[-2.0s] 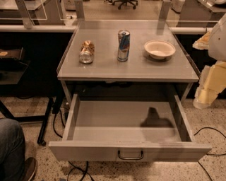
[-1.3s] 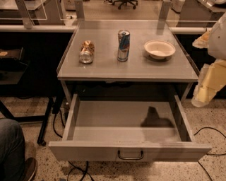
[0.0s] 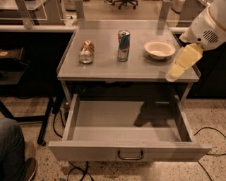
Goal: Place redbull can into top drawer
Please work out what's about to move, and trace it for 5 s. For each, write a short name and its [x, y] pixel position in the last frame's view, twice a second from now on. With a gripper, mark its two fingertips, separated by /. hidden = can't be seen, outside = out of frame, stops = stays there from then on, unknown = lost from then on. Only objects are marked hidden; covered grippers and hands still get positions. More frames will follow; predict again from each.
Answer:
robot gripper: [170, 79]/[170, 70] [157, 73]/[159, 65] [152, 71]/[154, 63] [149, 70]/[151, 62] [138, 65]/[140, 58] [137, 64]/[139, 57] [134, 64]/[136, 55] [123, 60]/[127, 52] [117, 58]/[121, 50] [114, 54]/[118, 46] [114, 51]/[118, 44]

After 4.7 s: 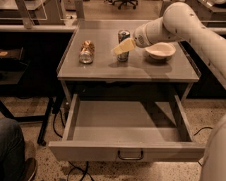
blue and silver Red Bull can: [124, 46] [124, 46] [124, 46] [124, 46] [128, 46] [134, 49] [139, 54] [142, 57] [150, 59] [154, 81] [154, 91]
robot gripper: [113, 53]/[118, 45] [115, 50]/[118, 43] [116, 48]/[119, 42] [117, 46]/[120, 42] [120, 47]/[123, 42] [126, 49]/[129, 45] [130, 55]/[134, 50] [133, 57]/[137, 52] [140, 60]/[144, 55] [143, 81]/[148, 75] [144, 90]/[148, 85]

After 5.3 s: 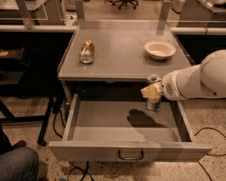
blue and silver Red Bull can: [154, 93] [146, 108] [140, 114] [138, 114] [138, 109] [140, 105] [145, 106] [142, 106] [141, 107] [143, 115] [143, 118]
robot gripper: [143, 93]/[148, 87] [136, 106]/[141, 101] [130, 112]/[137, 106] [129, 111]/[137, 106] [130, 106]/[139, 102] [133, 102]/[142, 99] [138, 102]/[148, 100] [136, 103]/[146, 101] [135, 104]/[145, 103] [136, 111]/[148, 110] [136, 114]/[148, 112]

